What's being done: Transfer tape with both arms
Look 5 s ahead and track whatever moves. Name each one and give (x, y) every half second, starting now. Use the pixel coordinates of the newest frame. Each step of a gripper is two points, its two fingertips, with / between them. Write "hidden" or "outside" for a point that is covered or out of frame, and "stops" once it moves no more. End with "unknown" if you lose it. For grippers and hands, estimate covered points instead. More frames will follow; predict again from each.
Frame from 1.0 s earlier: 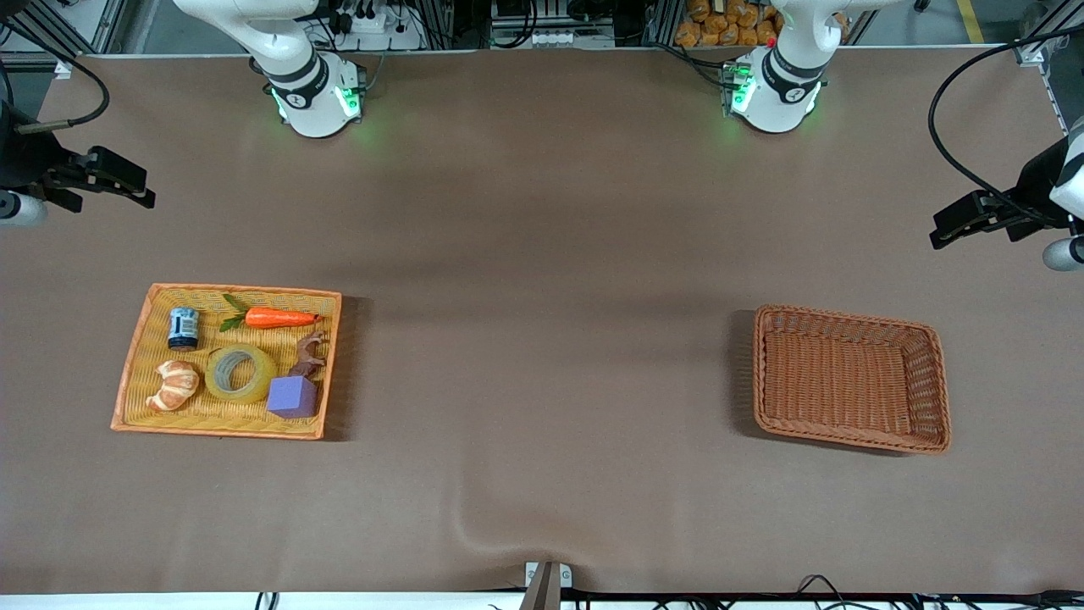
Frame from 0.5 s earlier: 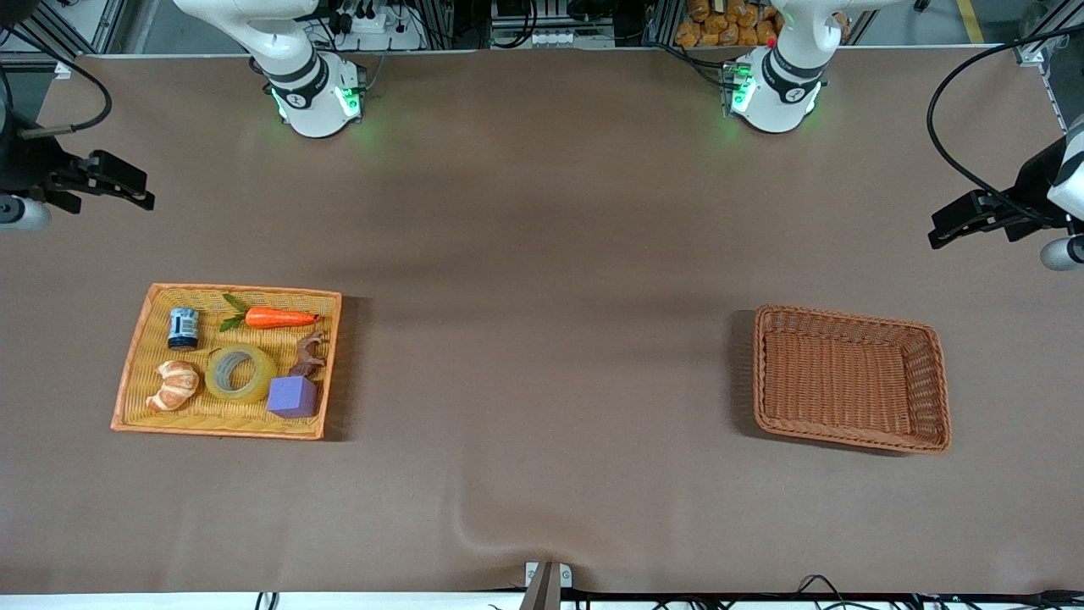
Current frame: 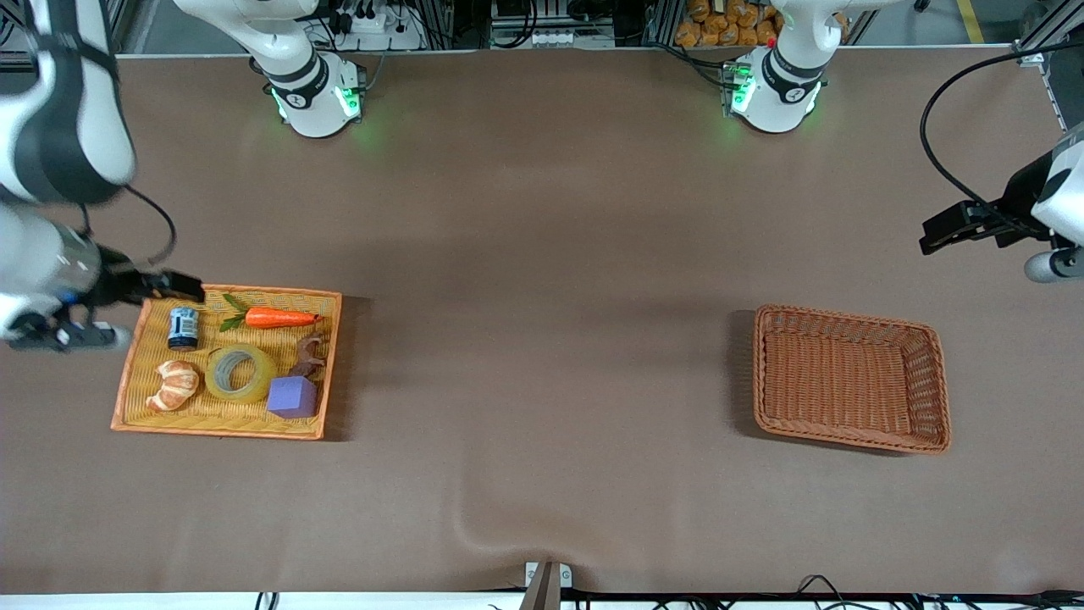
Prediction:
yellow tape roll: (241, 373) (241, 373) (241, 373) (241, 373) (239, 372) (387, 377) (516, 364) (592, 346) (590, 349) stops
robot's left gripper: (926, 249)/(994, 241) (897, 269)/(962, 263) (864, 279)/(928, 271) (828, 292)/(889, 282) (798, 305)/(858, 296) (796, 308)/(855, 298) (796, 308)/(856, 298) (798, 309)/(858, 299) (734, 332)/(791, 325) (595, 341)/(644, 336) (589, 346)/(634, 341)
robot's right gripper: (143, 299)/(200, 297) (213, 368)/(260, 363) (235, 371)/(273, 362) (251, 368)/(261, 366) (223, 358)/(235, 354) (409, 347)/(418, 339) (561, 332)/(571, 326) (551, 337)/(590, 320) (369, 386)/(418, 371) (219, 342)/(270, 327) (108, 264)/(172, 252)

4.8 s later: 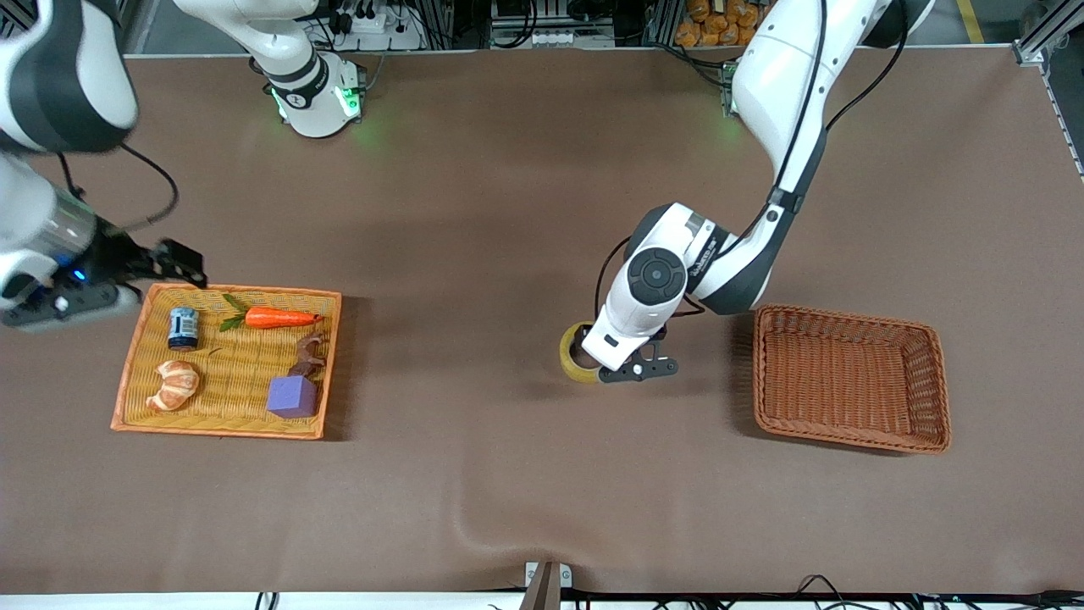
yellow tape roll: (586, 352) (586, 352) (619, 360) (693, 378) (792, 384) (836, 379) (828, 369) stops
robot's left gripper: (590, 345)/(637, 340) (585, 350)/(628, 345) (603, 354)/(617, 353) (663, 382)/(674, 380) (839, 386)/(851, 384) (855, 373)/(866, 370) (872, 386)/(910, 376) (937, 357)/(997, 347) (943, 261)/(1012, 253) (947, 239)/(1017, 230) (934, 229)/(1006, 222)
robot's right gripper: (138, 294)/(199, 280) (93, 220)/(157, 215) (91, 206)/(156, 203) (85, 198)/(155, 193) (75, 185)/(146, 182) (73, 182)/(144, 179) (72, 181)/(144, 178) (72, 181)/(144, 178) (56, 179)/(127, 178) (48, 171)/(119, 170) (40, 170)/(112, 167)

